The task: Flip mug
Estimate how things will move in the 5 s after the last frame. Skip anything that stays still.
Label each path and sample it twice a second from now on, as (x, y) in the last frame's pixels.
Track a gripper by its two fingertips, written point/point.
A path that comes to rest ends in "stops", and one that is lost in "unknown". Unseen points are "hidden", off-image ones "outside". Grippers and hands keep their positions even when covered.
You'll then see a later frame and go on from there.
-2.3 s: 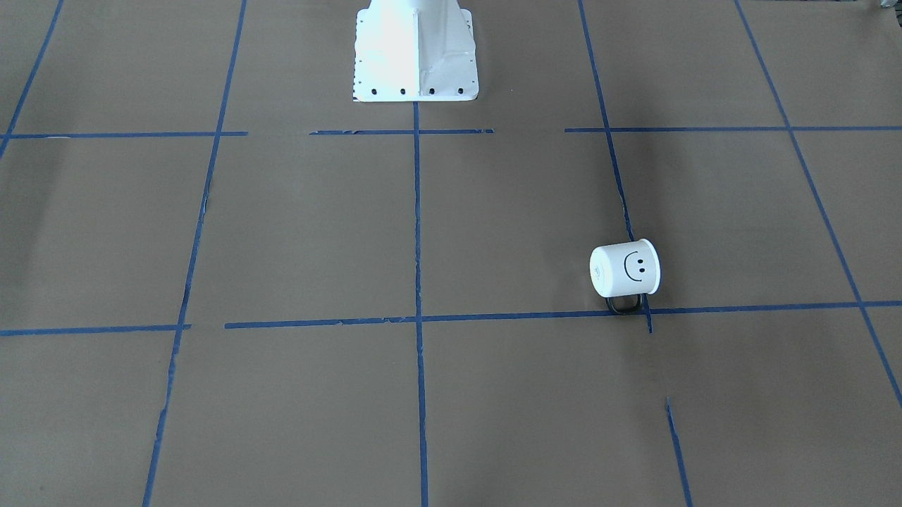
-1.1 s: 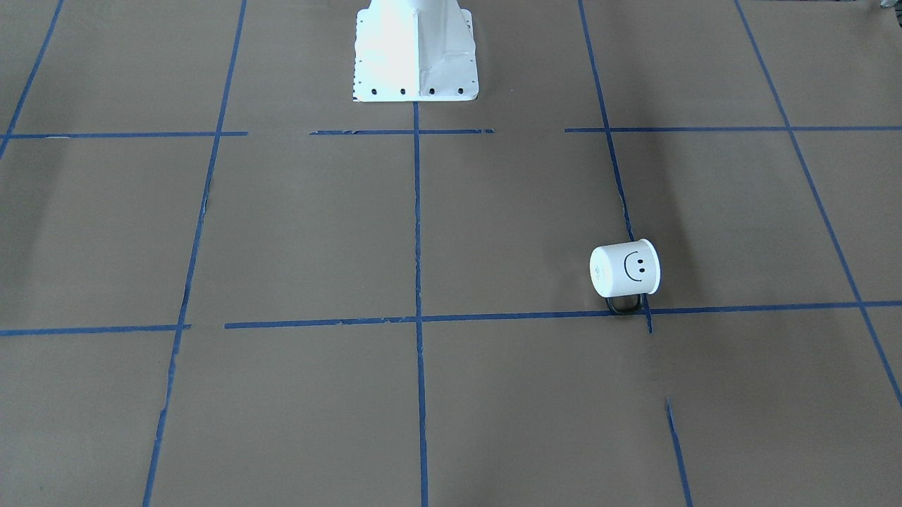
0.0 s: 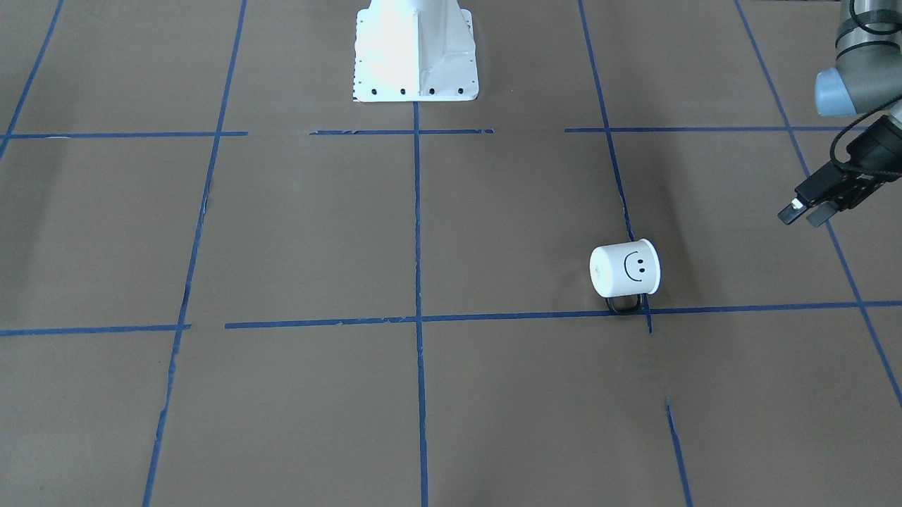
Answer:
robot's left gripper: (812, 224)/(784, 221) (764, 242)/(749, 234) (714, 252)/(706, 239) (685, 249)/(685, 237) (673, 261)/(667, 247) (652, 264)/(644, 250) (640, 266)/(633, 251) (628, 266)/(621, 254) (623, 262)/(621, 256) (628, 249)/(627, 248) (620, 243)/(620, 242)

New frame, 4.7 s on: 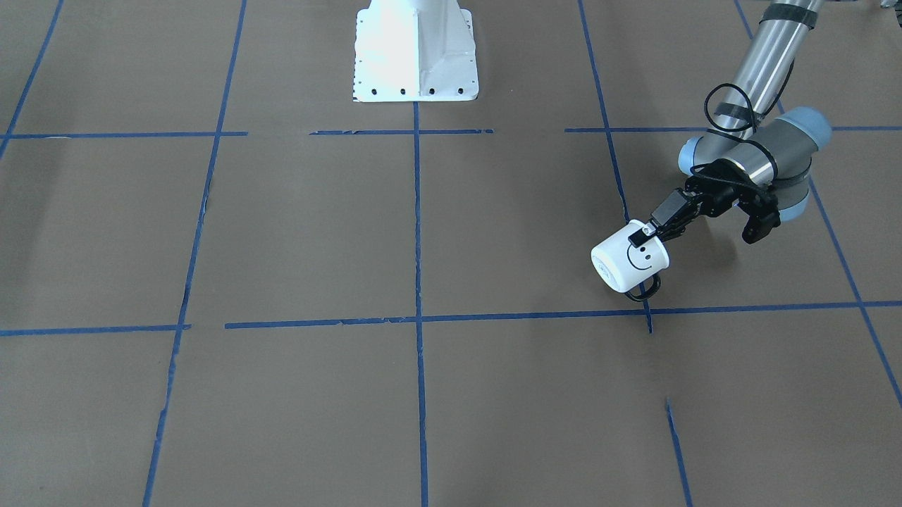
white smiley mug with black handle: (630, 259) (603, 260) (537, 274) (470, 288) (450, 281) (435, 271) (421, 262) stops
robot's left gripper: (629, 246)/(629, 245) (605, 249)/(605, 247) (531, 285)/(530, 284) (453, 287)/(450, 287) (404, 287)/(400, 288) (402, 273)/(398, 273) (397, 260)/(394, 260) (395, 257)/(392, 257) (414, 256)/(376, 255) (425, 261)/(372, 259) (522, 274)/(462, 269)

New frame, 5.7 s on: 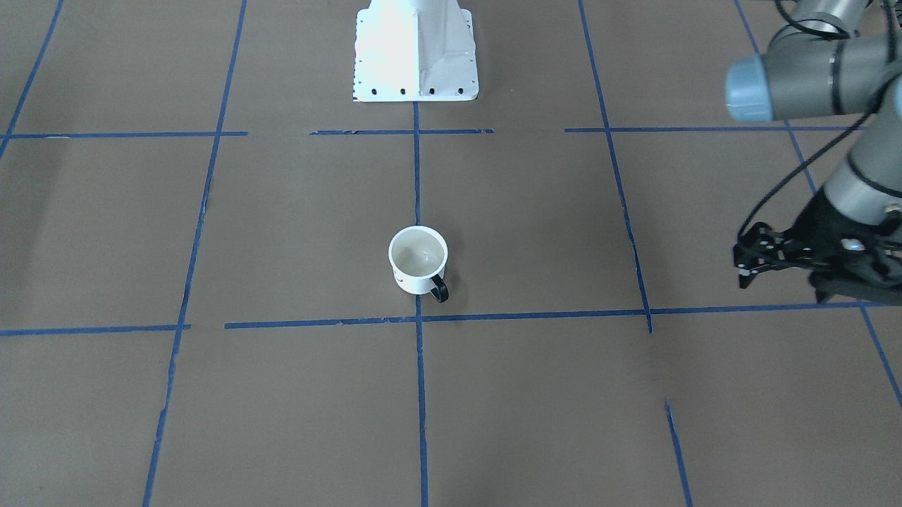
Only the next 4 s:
robot's left gripper: (809, 298)/(738, 284) outside outside outside stops

